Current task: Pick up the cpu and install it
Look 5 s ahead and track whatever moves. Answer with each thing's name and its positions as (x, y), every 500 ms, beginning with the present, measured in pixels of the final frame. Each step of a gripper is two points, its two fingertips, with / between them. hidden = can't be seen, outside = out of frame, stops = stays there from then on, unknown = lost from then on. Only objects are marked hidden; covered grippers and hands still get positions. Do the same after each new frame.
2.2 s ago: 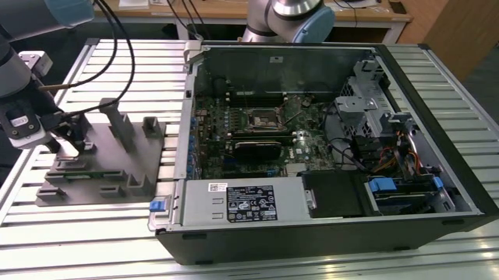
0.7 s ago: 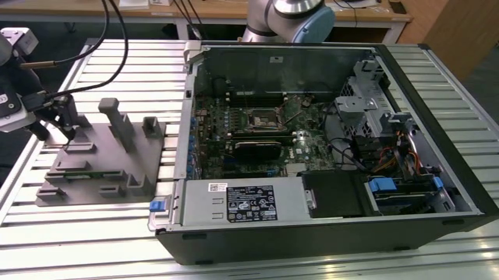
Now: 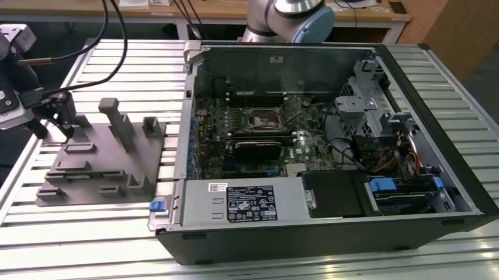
silver square CPU: (55, 135) (54, 133) (53, 132) (52, 131) (51, 130) (51, 129) (50, 128) (49, 127) (48, 126) (46, 125) (44, 124)
gripper: (73, 138)/(50, 138) (72, 137)/(49, 137) (71, 135)/(47, 135) (70, 134)/(46, 134) (69, 133)/(46, 134) (69, 132)/(45, 133) (68, 131)/(44, 132) (67, 131)/(44, 131) (67, 130)/(43, 131) (66, 129)/(42, 129) (64, 127)/(40, 127)

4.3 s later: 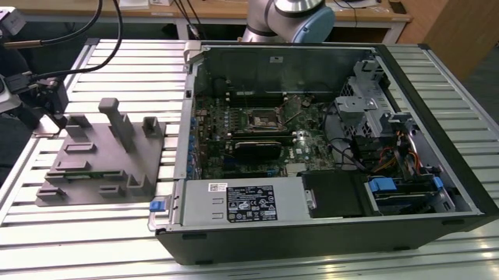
silver square CPU: (47, 126) (45, 124) (43, 123) (41, 121) (39, 119) (37, 117) (35, 115) (33, 113) (30, 109) (25, 105) (20, 100)
gripper: (66, 129)/(42, 130) (65, 127)/(41, 128) (64, 126)/(39, 126) (62, 124)/(37, 125) (61, 122)/(36, 123) (59, 120)/(34, 121) (58, 118)/(32, 119) (56, 116)/(30, 117) (53, 113)/(28, 114) (50, 109)/(23, 109) (46, 104)/(19, 105)

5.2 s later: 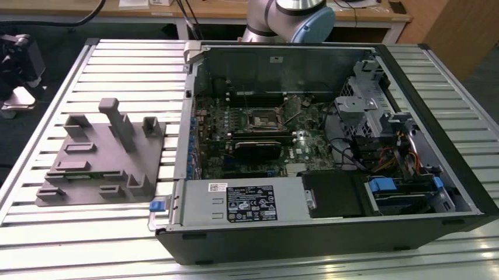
silver square CPU: (19, 97) (14, 92) (12, 88) (13, 86) (17, 85) (24, 85) (30, 85) (37, 85) (44, 84) (48, 84) (50, 82)
gripper: (45, 102)/(18, 103) (41, 97)/(13, 98) (37, 92)/(8, 92) (36, 89)/(7, 90) (40, 89)/(12, 90) (47, 89)/(18, 90) (54, 89)/(26, 89) (60, 89)/(32, 89) (67, 89)/(38, 89) (72, 89)/(44, 89) (74, 87)/(45, 88)

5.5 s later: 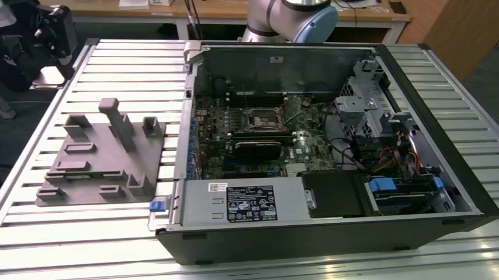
silver square CPU: (49, 77) (53, 76) (56, 75) (61, 75) (65, 74) (69, 74) (74, 73) (75, 70) (77, 68) (84, 67) (90, 67)
gripper: (73, 83)/(44, 83) (74, 80)/(45, 80) (79, 79)/(50, 80) (84, 79)/(54, 80) (87, 79)/(57, 79) (90, 79)/(61, 79) (95, 79)/(66, 79) (97, 76)/(68, 76) (98, 72)/(68, 73) (104, 72)/(75, 72) (110, 72)/(80, 72)

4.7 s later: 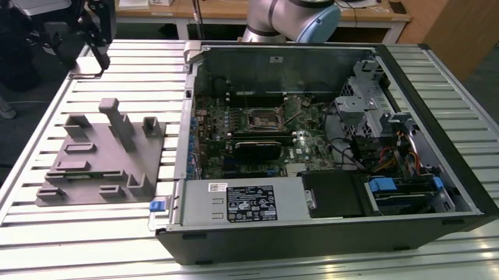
silver square CPU: (87, 67) (92, 67) (99, 67) (105, 67) (112, 67) (119, 67) (125, 67) (130, 67) (135, 67) (141, 67) (147, 67)
gripper: (107, 72)/(77, 72) (112, 72)/(82, 72) (118, 72)/(89, 72) (125, 72)/(96, 72) (132, 72)/(103, 72) (138, 72)/(109, 72) (144, 72)/(115, 72) (149, 72)/(121, 72) (154, 72)/(125, 72) (159, 72)/(130, 72) (165, 72)/(137, 72)

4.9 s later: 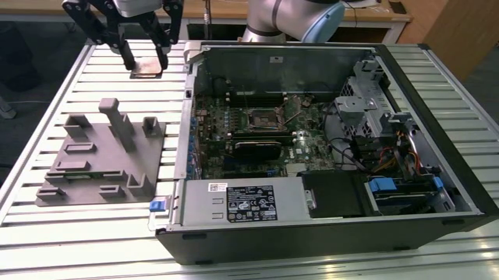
silver square CPU: (146, 67) (152, 67) (159, 67) (166, 67) (172, 67) (178, 67) (183, 67) (190, 67) (196, 67) (203, 67) (209, 67)
gripper: (164, 72)/(135, 72) (171, 72)/(142, 72) (177, 72)/(149, 72) (183, 72)/(155, 72) (189, 72)/(161, 72) (194, 71)/(166, 72) (199, 71)/(171, 72) (205, 71)/(177, 72) (212, 71)/(184, 72) (218, 71)/(190, 72) (223, 72)/(195, 72)

